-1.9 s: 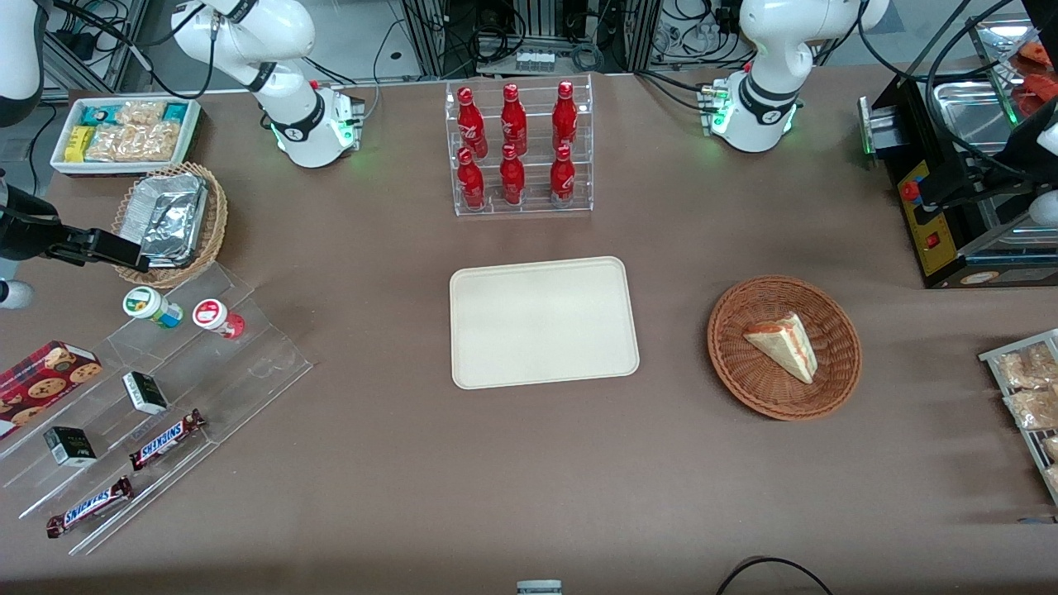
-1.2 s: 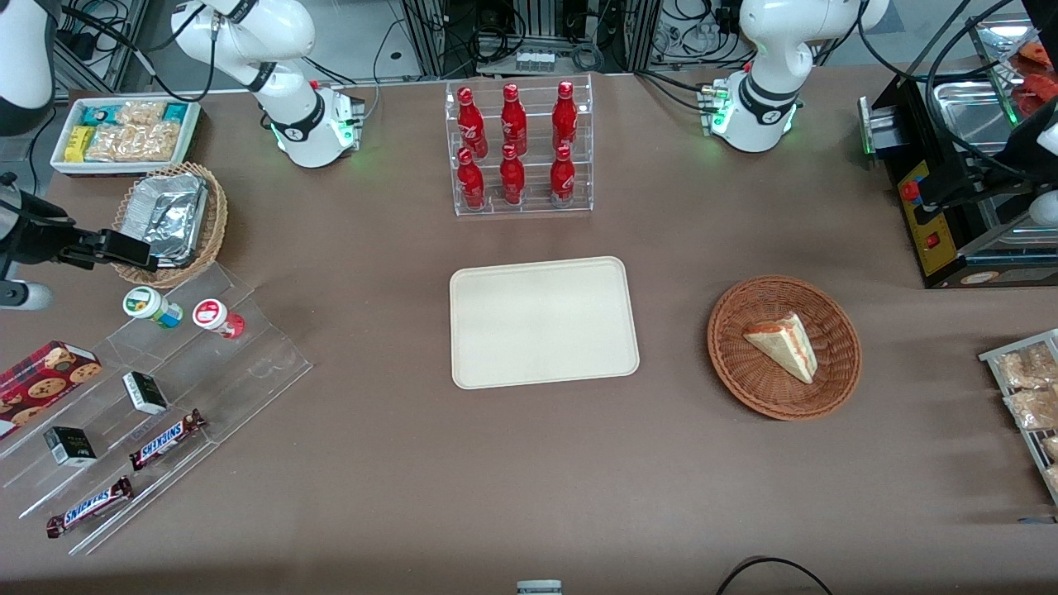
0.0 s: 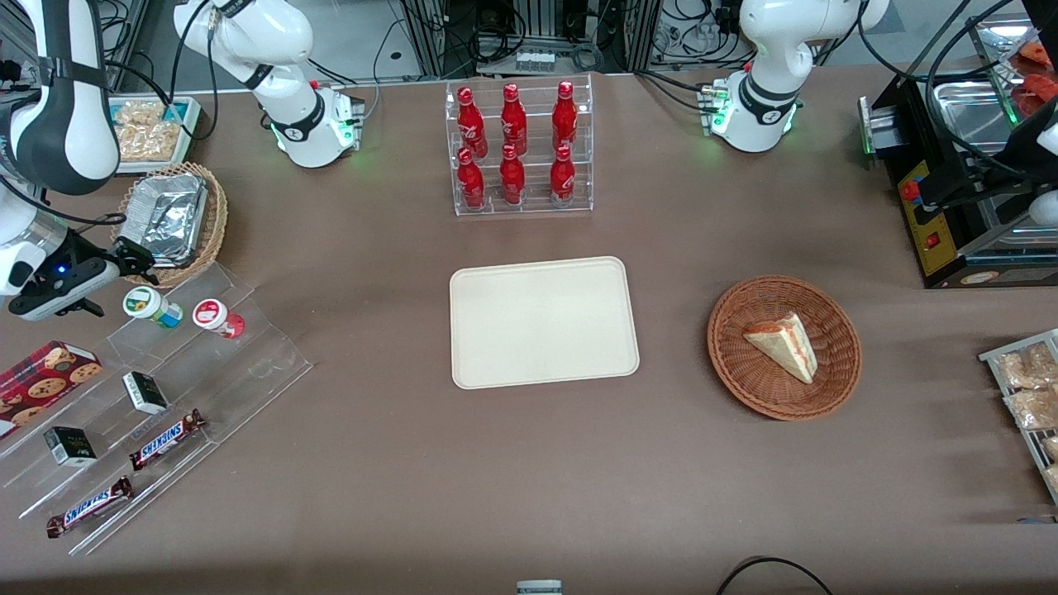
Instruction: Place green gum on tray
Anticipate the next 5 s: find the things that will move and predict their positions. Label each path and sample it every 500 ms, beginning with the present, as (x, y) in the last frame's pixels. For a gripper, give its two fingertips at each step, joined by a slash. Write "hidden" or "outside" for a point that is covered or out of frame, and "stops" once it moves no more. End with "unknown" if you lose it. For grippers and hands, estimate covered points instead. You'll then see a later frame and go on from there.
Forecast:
green gum canister: (152, 307) (152, 307) (152, 307) (152, 307) (152, 307) (137, 309) (167, 295) (252, 282) hidden hidden hidden
gripper: (103, 312)/(154, 283) (106, 317)/(154, 287) (118, 320)/(163, 290) (125, 318)/(168, 289) (136, 315)/(163, 296) (118, 318)/(147, 298) (133, 304)/(165, 282) (225, 284)/(260, 266) (336, 280)/(371, 271) (463, 288)/(495, 285) (513, 297)/(543, 296)

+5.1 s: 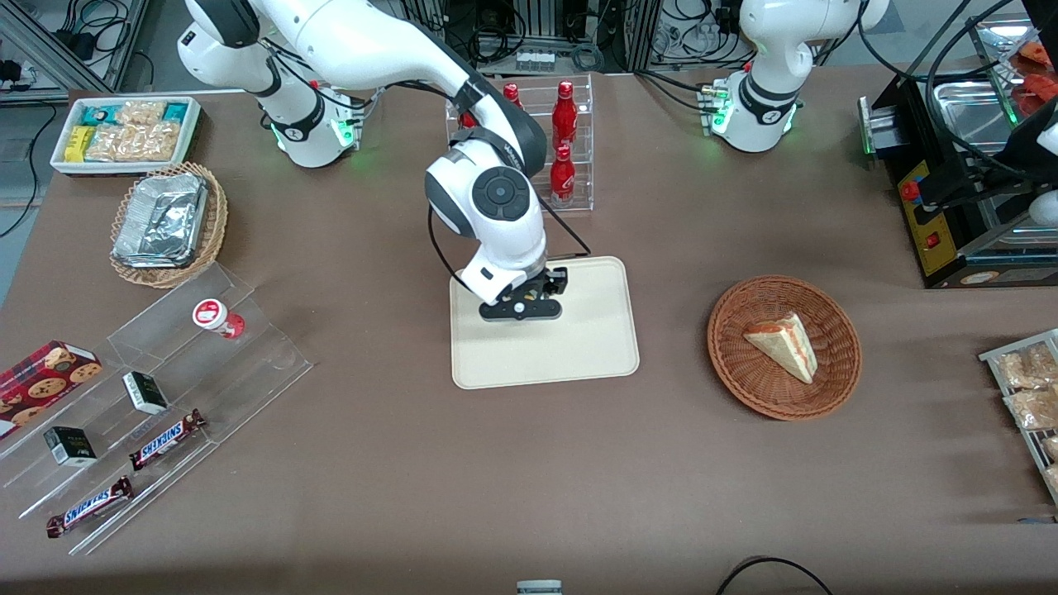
gripper: (516, 298)/(546, 297) (533, 305)/(560, 303) (530, 307)/(556, 306) (528, 307)/(554, 306) (524, 307)/(557, 306) (504, 303)/(549, 303) (448, 278)/(500, 280) (333, 269)/(390, 260) (215, 249)/(272, 240) (126, 263)/(186, 255) (89, 271)/(151, 265)

